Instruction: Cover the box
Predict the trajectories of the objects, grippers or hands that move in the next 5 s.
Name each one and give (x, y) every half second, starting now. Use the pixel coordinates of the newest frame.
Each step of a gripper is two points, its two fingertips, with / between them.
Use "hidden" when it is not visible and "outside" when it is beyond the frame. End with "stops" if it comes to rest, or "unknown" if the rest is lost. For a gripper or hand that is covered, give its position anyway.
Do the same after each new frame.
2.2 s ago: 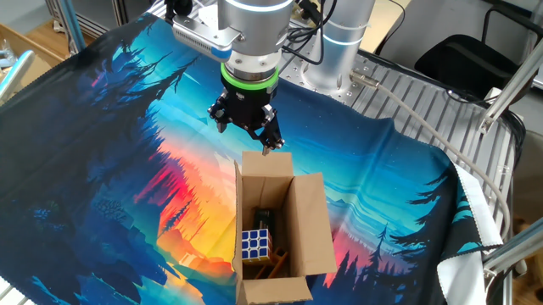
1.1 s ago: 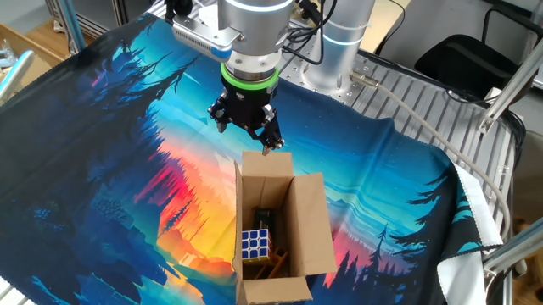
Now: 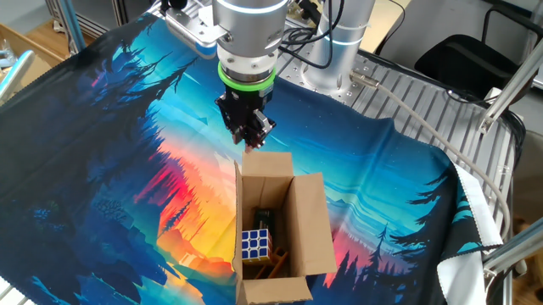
black two-finger gripper: (237, 143)/(248, 152) (241, 144)/(248, 149) (246, 144)/(250, 147) (251, 143)/(255, 146) (259, 145)/(262, 148) (269, 146)/(271, 150) (273, 149)/(274, 154) (273, 152)/(273, 157) (273, 156)/(273, 161) (272, 160)/(272, 165) (270, 167)/(270, 172)

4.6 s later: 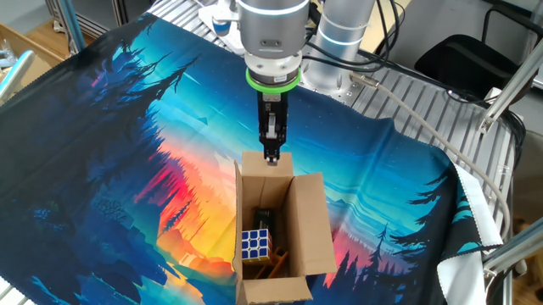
brown cardboard box: (279, 229) (279, 229) (279, 229) (279, 229) (279, 229) (279, 229) (279, 229) (279, 233) (277, 243) stops
black two-finger gripper: (271, 160)/(271, 165) (269, 168)/(269, 173) (267, 176)/(267, 181) (270, 175)/(270, 180) (273, 173)/(273, 178) (274, 172)/(274, 177) (269, 171)/(269, 177) (266, 176)/(266, 182) (266, 187)/(266, 192) stops

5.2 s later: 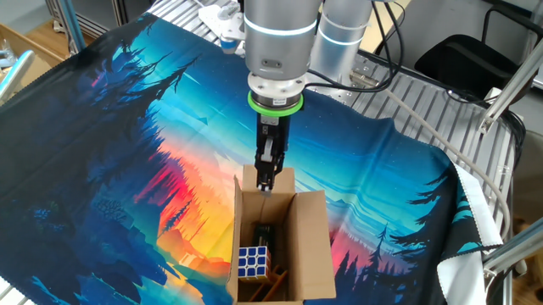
black two-finger gripper: (265, 189)/(265, 195) (267, 189)/(267, 195) (271, 186)/(270, 192) (273, 183)/(272, 189) (273, 181)/(272, 186) (272, 184)/(271, 189) (271, 187)/(270, 192) (271, 191)/(270, 196) stops

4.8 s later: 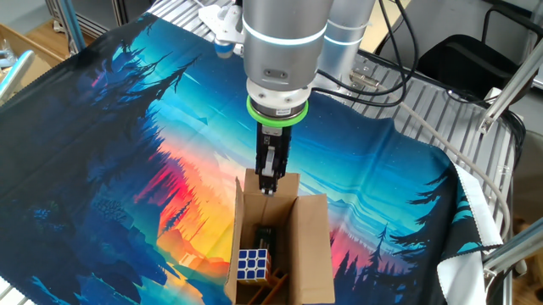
black two-finger gripper: (267, 191)/(267, 196) (267, 191)/(266, 196) (267, 191)/(266, 196) (267, 193)/(266, 198) (270, 194)/(269, 199) (271, 195)/(271, 200) (272, 193)/(272, 198) (271, 192)/(270, 197) (270, 193)/(269, 198) (271, 202)/(270, 207) (272, 216)/(271, 221)

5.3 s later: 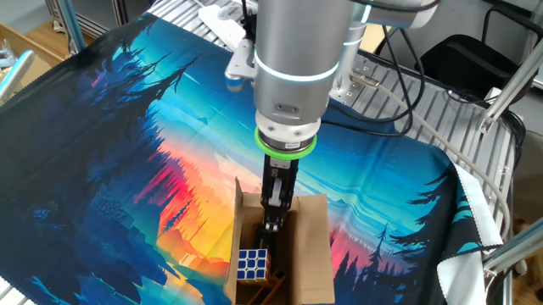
black two-finger gripper: (272, 225)/(271, 230) (268, 235)/(267, 240) (267, 241)/(266, 246) (266, 242)/(265, 247) (266, 245)/(265, 250) (269, 252)/(268, 257) (271, 261)/(270, 266) (267, 270)/(266, 275) (272, 270)/(271, 275) (276, 273)/(276, 278) (278, 276)/(278, 281)

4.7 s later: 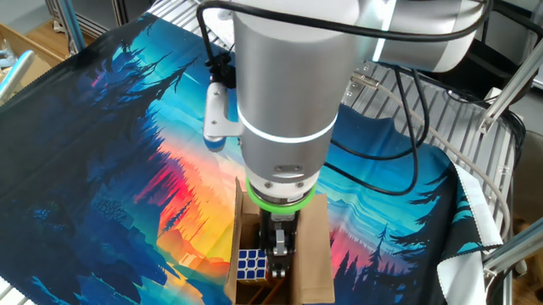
black two-finger gripper: (278, 270)/(278, 275) (278, 280)/(278, 285) (280, 294)/(280, 299) outside outside outside outside outside (264, 303)/(264, 303) (261, 303)/(261, 303) (258, 300)/(258, 303)

